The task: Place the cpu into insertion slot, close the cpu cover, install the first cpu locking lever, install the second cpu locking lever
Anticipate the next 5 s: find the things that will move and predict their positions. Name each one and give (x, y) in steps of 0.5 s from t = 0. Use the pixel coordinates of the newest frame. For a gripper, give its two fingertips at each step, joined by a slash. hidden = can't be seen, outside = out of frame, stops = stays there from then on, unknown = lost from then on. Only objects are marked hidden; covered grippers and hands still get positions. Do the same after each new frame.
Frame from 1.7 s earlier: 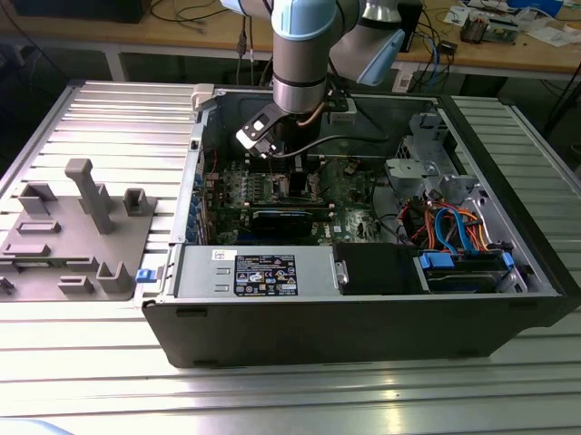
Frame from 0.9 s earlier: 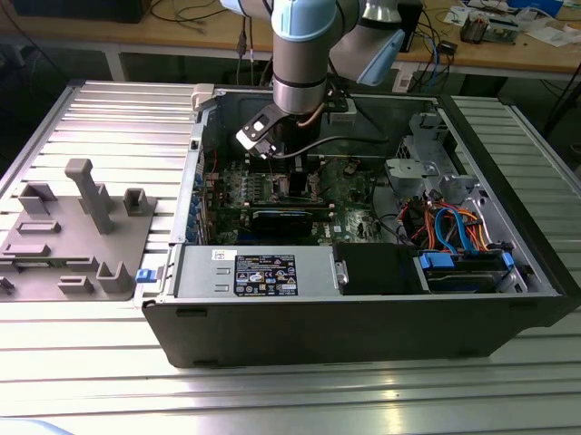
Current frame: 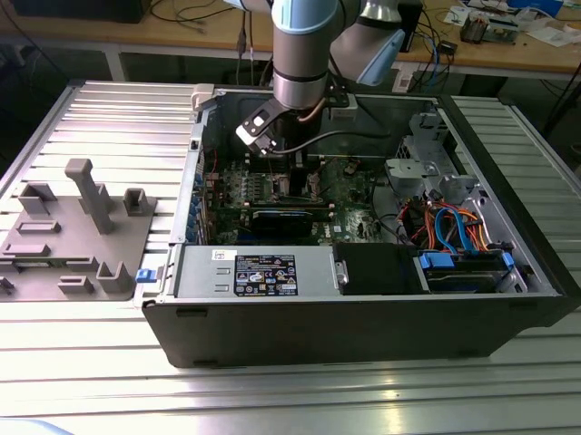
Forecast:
gripper: (295, 197)/(294, 177) (295, 194)/(294, 174) (295, 190)/(294, 179) (295, 186)/(295, 185) stops

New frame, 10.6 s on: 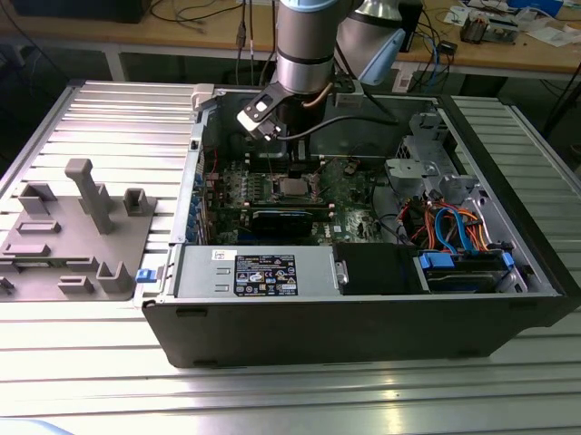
gripper: (295, 179)/(295, 179) (295, 176)/(295, 176) (296, 170)/(296, 170) (297, 164)/(297, 164) (297, 164)/(297, 164) (300, 164)/(300, 164) (301, 164)/(301, 164) (301, 162)/(301, 162) (301, 161)/(301, 161) (307, 161)/(307, 161) (311, 161)/(311, 161)

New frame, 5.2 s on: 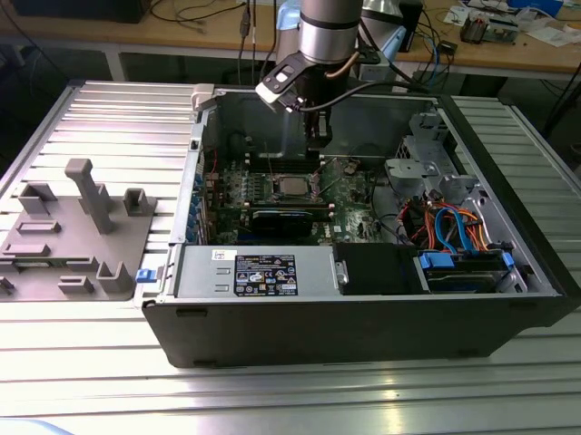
gripper: (311, 161)/(311, 161) (312, 161)/(312, 161) (313, 161)/(313, 161) (313, 161)/(313, 161) (316, 162)/(316, 161) (319, 162)/(319, 161) (322, 162)/(322, 162) (329, 163)/(329, 163) (334, 165)/(334, 164) (337, 165)/(337, 165) (342, 165)/(342, 165)

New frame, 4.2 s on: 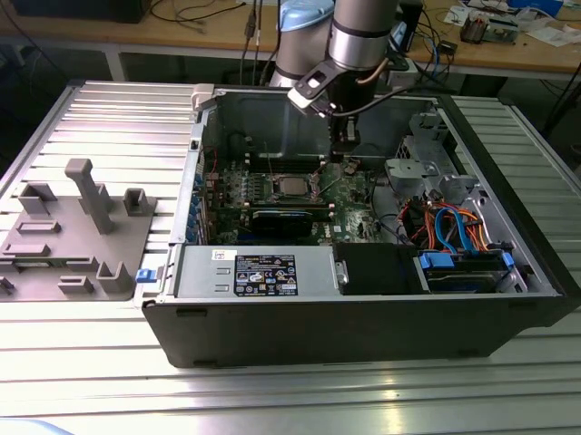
gripper: (336, 165)/(336, 164) (339, 165)/(338, 165) (343, 165)/(343, 165) (347, 166)/(347, 166) (349, 167)/(349, 167) (348, 169)/(348, 169) (348, 171)/(348, 171) (342, 171)/(342, 171) (341, 171)/(341, 171) stops

